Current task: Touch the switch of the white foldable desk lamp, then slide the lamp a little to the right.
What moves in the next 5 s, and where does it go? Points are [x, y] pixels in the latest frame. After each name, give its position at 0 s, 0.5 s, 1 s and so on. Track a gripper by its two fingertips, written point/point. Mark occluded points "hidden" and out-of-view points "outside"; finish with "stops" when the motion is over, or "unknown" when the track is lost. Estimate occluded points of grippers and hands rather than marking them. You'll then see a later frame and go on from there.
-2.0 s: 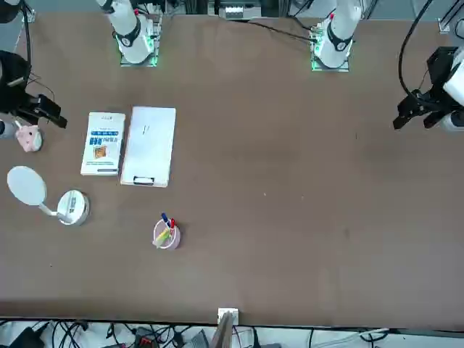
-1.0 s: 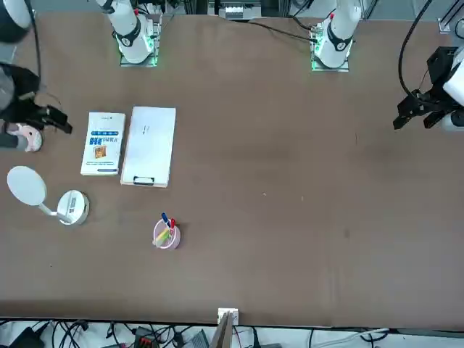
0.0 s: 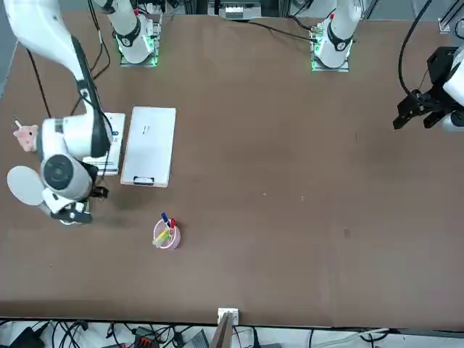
left gripper: [106, 196]/[81, 194] [92, 205]/[83, 204] [82, 206]/[78, 206] [80, 207]/[76, 207] [78, 207]/[75, 207] [80, 208]/[77, 208] [80, 208]/[77, 208] [80, 208]/[77, 208] [82, 206]/[76, 209] [84, 204]/[75, 209] [84, 202]/[74, 212]

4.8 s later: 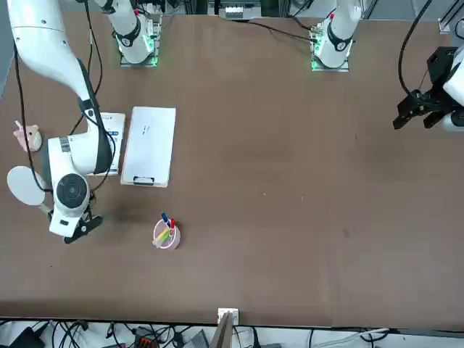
white foldable desk lamp: [48, 196] [48, 196] [48, 196] [48, 196] [48, 196] [48, 196] [47, 196] [47, 196] [46, 194] [39, 183] [30, 171]
left gripper: [85, 203]/[74, 210] [83, 201]/[73, 215] [82, 198]/[73, 221] [81, 197]/[72, 224] [79, 197]/[71, 224] [77, 197]/[69, 222] [76, 197]/[68, 221] [76, 197]/[68, 221] [75, 195]/[67, 219] [69, 188]/[58, 211] [62, 180]/[46, 201]

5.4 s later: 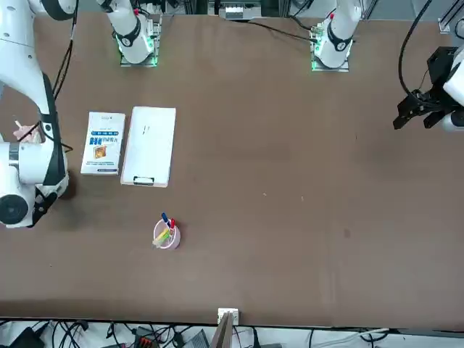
white foldable desk lamp: [28, 167] [30, 161] [34, 159] [37, 161] [39, 164] stops
left gripper: [61, 175]/[44, 196] [63, 170]/[45, 190] [65, 169]/[48, 189] [68, 170]/[49, 190] [70, 171]/[49, 193] [69, 165]/[45, 182] [66, 158]/[40, 167] [64, 141]/[35, 144] [65, 94]/[33, 96] [65, 69]/[33, 71] [64, 78]/[32, 76]

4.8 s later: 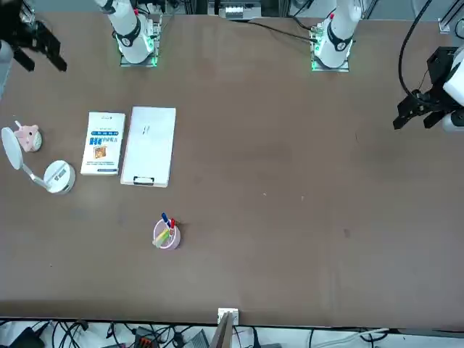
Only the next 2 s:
left gripper: [65, 70]/[32, 70] [64, 86]/[32, 82] [62, 99]/[30, 92] [59, 102]/[28, 95] [59, 104]/[28, 99]

